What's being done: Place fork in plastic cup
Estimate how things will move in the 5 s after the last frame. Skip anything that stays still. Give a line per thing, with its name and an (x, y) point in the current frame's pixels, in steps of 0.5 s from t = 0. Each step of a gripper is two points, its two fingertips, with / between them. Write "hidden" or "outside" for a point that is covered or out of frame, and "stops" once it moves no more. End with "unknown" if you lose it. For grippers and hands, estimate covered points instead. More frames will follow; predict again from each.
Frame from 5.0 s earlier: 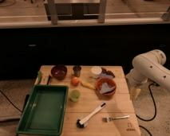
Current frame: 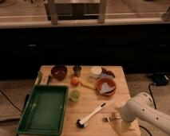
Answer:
robot's right gripper: (124, 131)/(116, 110) (123, 131)/(116, 110) (123, 130)/(116, 110) (121, 128)/(116, 111) (119, 123)/(117, 116) (119, 120)/(118, 118) (120, 117)/(119, 115) (119, 117)/(116, 108) (122, 126)/(114, 106) (122, 129)/(114, 109) (122, 128)/(116, 112)

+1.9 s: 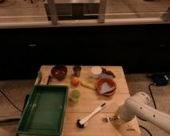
metal fork: (116, 119) (116, 119) (116, 119) (116, 119) (116, 119) (116, 119) (116, 119) (116, 119) (116, 120) (116, 118) (115, 115)
robot's right gripper: (119, 124)/(117, 115) (119, 120)/(118, 118) (120, 117)/(119, 115) (119, 116)/(117, 110) (121, 124)/(115, 106) (121, 128)/(114, 108) (122, 130)/(116, 111) (119, 123)/(117, 117) (118, 120)/(118, 119) (118, 120)/(118, 119) (117, 114)/(116, 113)

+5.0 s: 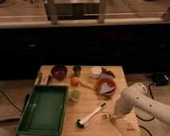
metal fork: (115, 115) (113, 111) (111, 107) (108, 104) (106, 100) (103, 97) (101, 94) (102, 92) (103, 90) (105, 88) (107, 86)
robot's right gripper: (117, 114)/(116, 113) (115, 110)/(114, 109) (113, 107)/(112, 106) (111, 104)/(110, 103) (108, 101)/(107, 100) (105, 99)/(104, 98) (102, 95)/(101, 94) (101, 92)/(100, 91) (101, 90)/(101, 89) (102, 88)/(101, 87) (104, 85)/(104, 84)

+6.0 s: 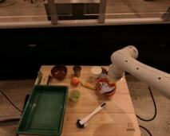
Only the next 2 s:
metal fork: (111, 83) (111, 82) (112, 82) (107, 84) (103, 86)
robot's right gripper: (111, 83)/(110, 82) (112, 82)/(112, 81) (113, 82)/(113, 81) (106, 85)/(105, 84) (103, 85)/(102, 85)

